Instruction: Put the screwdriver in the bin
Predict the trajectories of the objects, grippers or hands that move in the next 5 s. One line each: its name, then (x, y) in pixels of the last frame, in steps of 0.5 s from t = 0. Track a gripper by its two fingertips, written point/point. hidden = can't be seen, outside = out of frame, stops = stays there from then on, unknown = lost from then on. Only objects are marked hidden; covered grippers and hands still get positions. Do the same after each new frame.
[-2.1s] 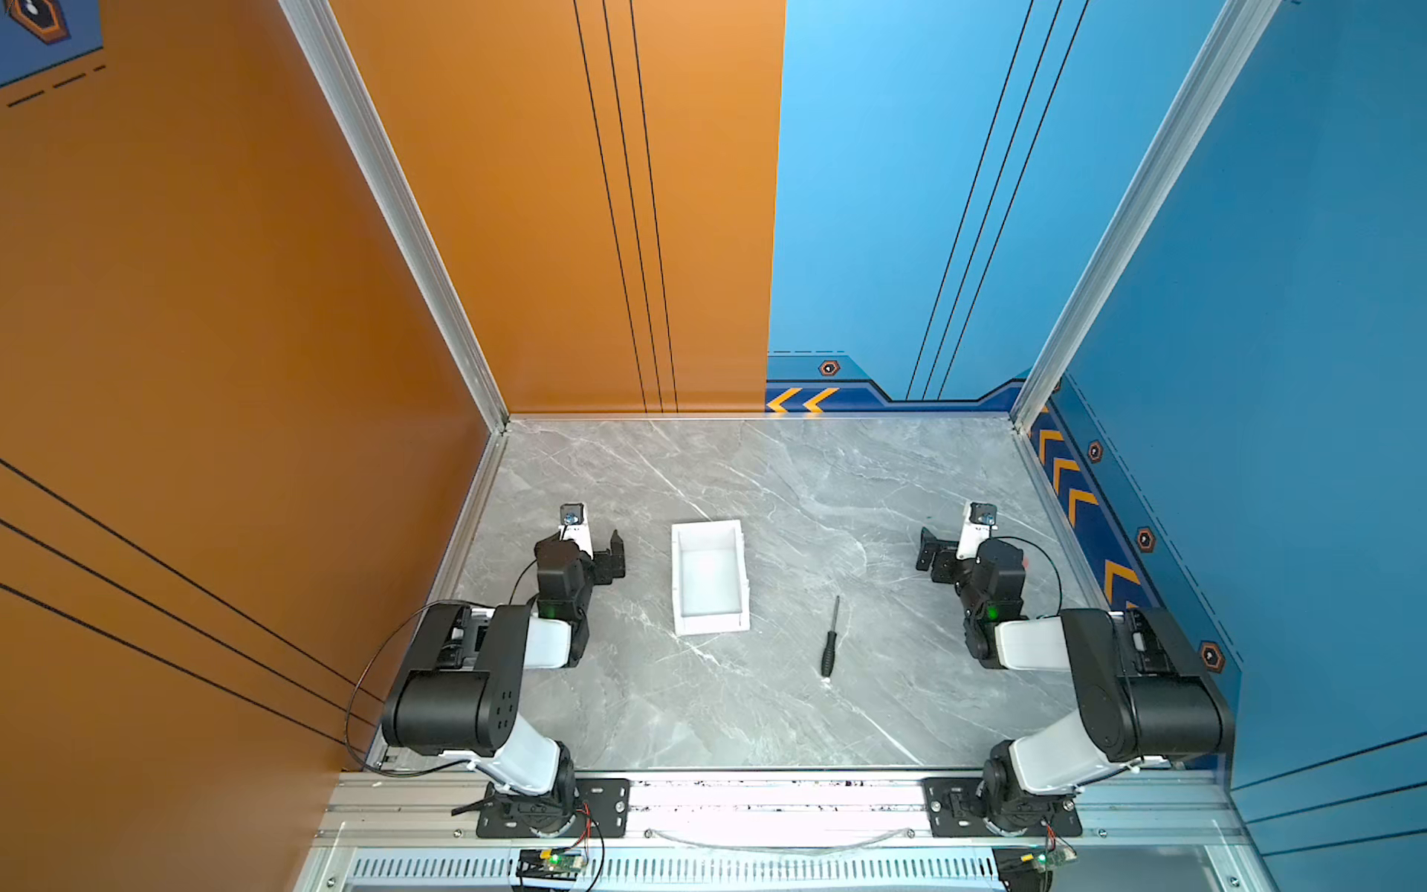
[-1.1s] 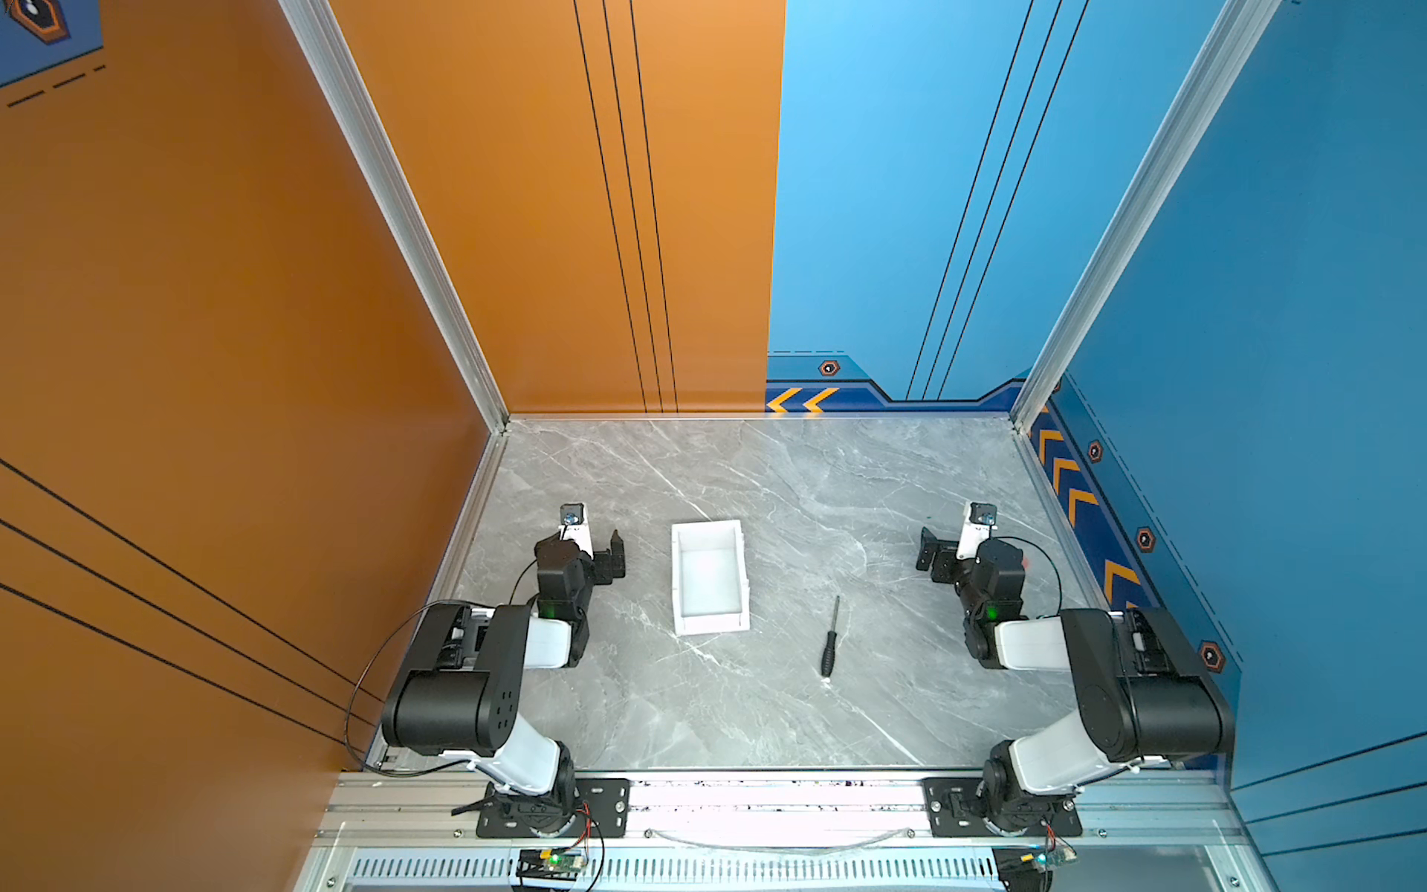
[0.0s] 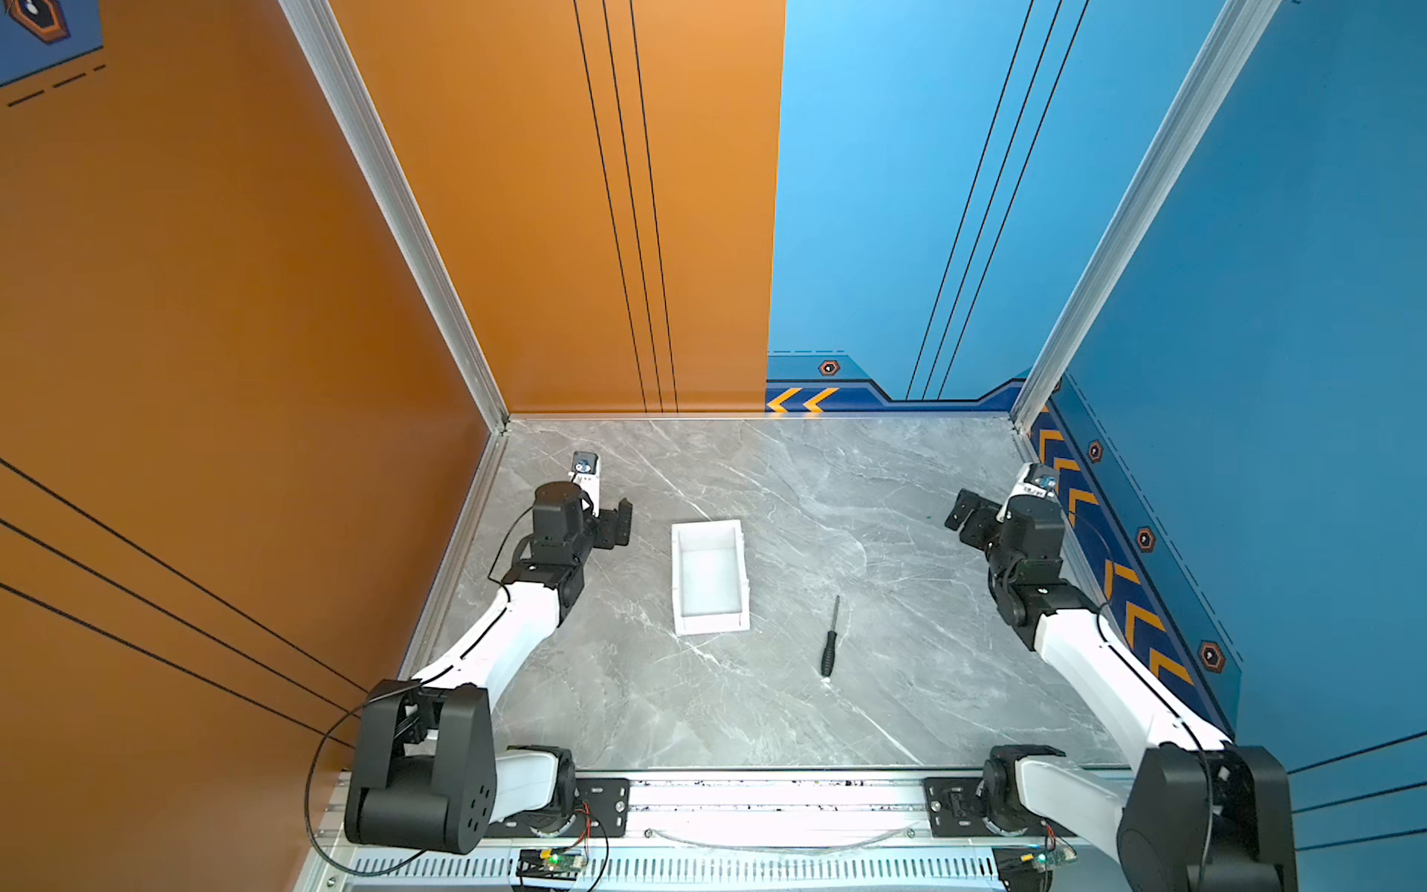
left gripper: (627, 500)/(627, 531) (653, 500)/(644, 540) (653, 522)/(642, 564) (651, 508)/(640, 555) (651, 506)/(640, 554) (651, 506)/(640, 553) (650, 510)/(639, 557) (648, 520)/(635, 566) (647, 528)/(634, 573) stops
right gripper: (961, 491)/(948, 520) (885, 531)/(883, 564) (838, 631)/(834, 658) (816, 644)/(818, 669) (813, 646)/(815, 669) (812, 651)/(814, 668) (813, 649)/(816, 663) (818, 639)/(820, 653) (802, 622)/(805, 635) (756, 592)/(760, 606) (711, 597)/(716, 611)

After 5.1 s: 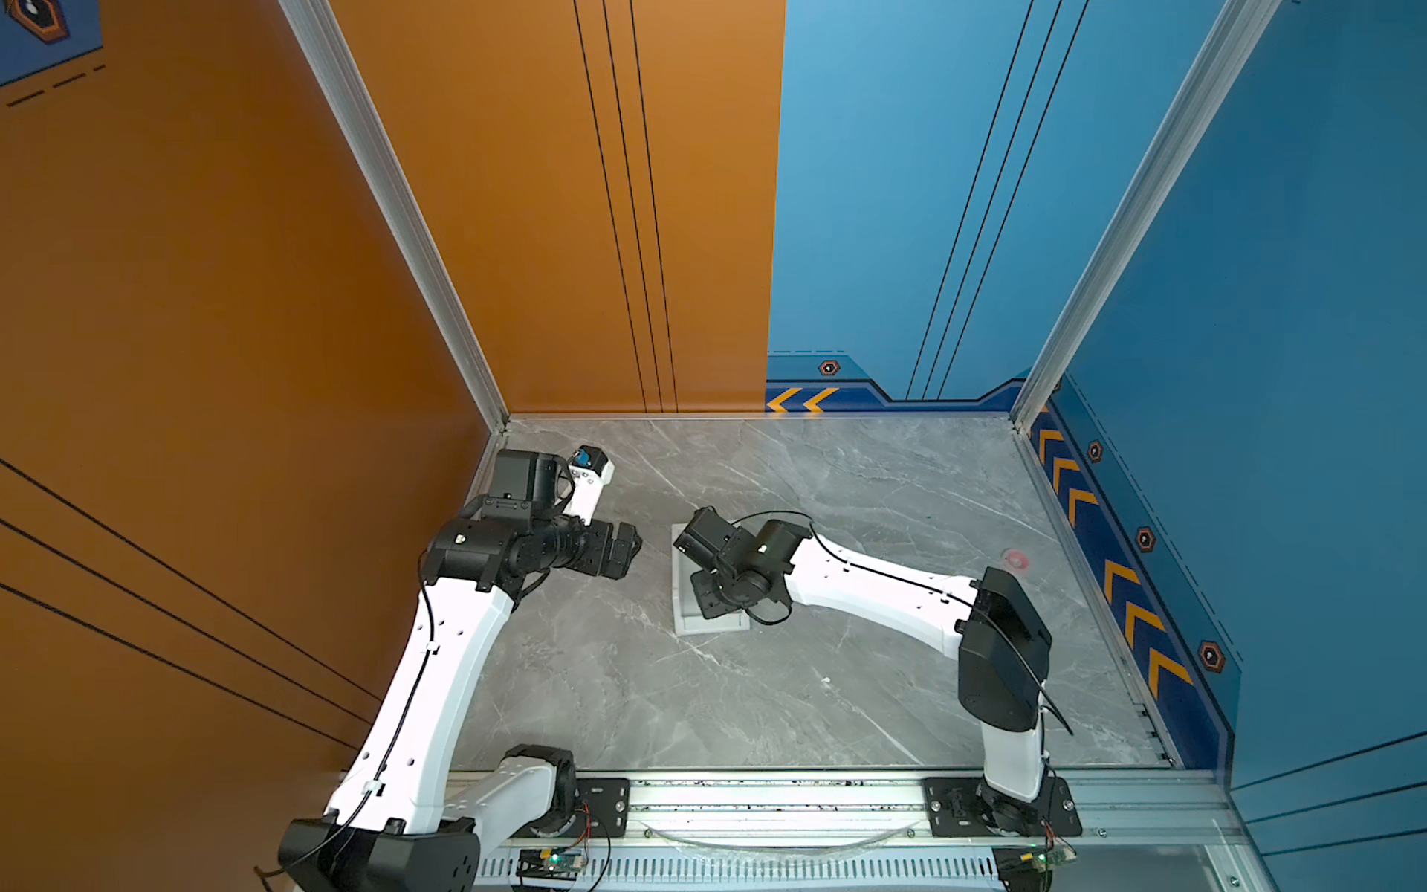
left gripper: (638, 529)/(624, 575) (634, 526)/(621, 572) (630, 524)/(618, 568) (627, 522)/(615, 564) (625, 520)/(614, 564) (624, 520)/(613, 564) (623, 515)/(613, 559) (620, 516)/(614, 556) (616, 533)/(615, 568) stops
right gripper: (702, 600)/(707, 613) (700, 598)/(705, 611) (698, 595)/(702, 609) (696, 593)/(700, 607) (694, 590)/(700, 608) (691, 573)/(698, 597) (706, 532)/(714, 567) (772, 513)/(777, 554) (866, 531)/(864, 567) (936, 543)/(928, 573) (958, 545)/(949, 567)

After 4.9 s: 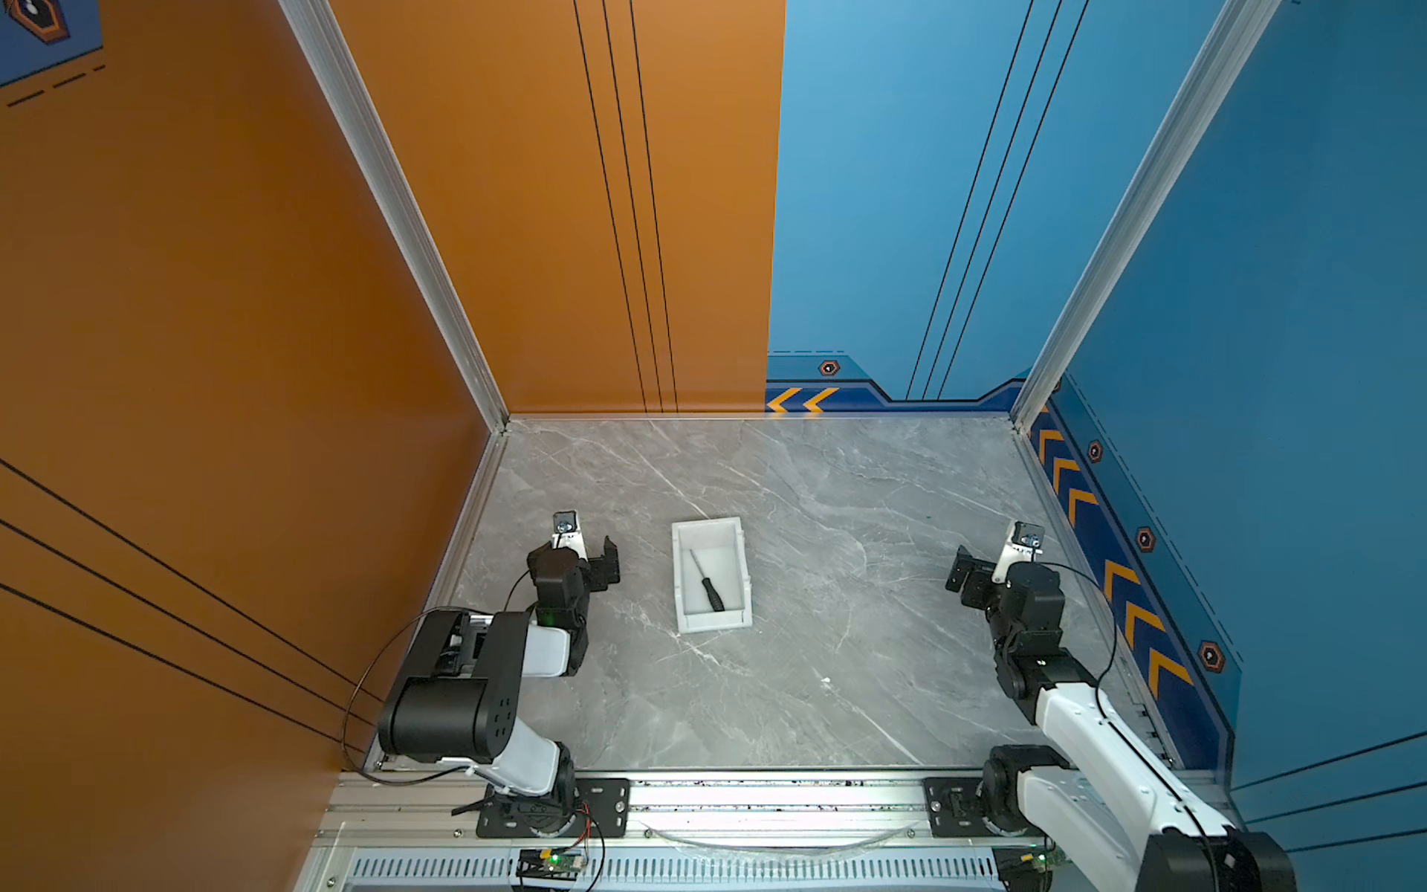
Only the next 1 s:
right gripper: (961, 546)/(952, 569) (945, 540)/(938, 559) (929, 533)/(924, 550)

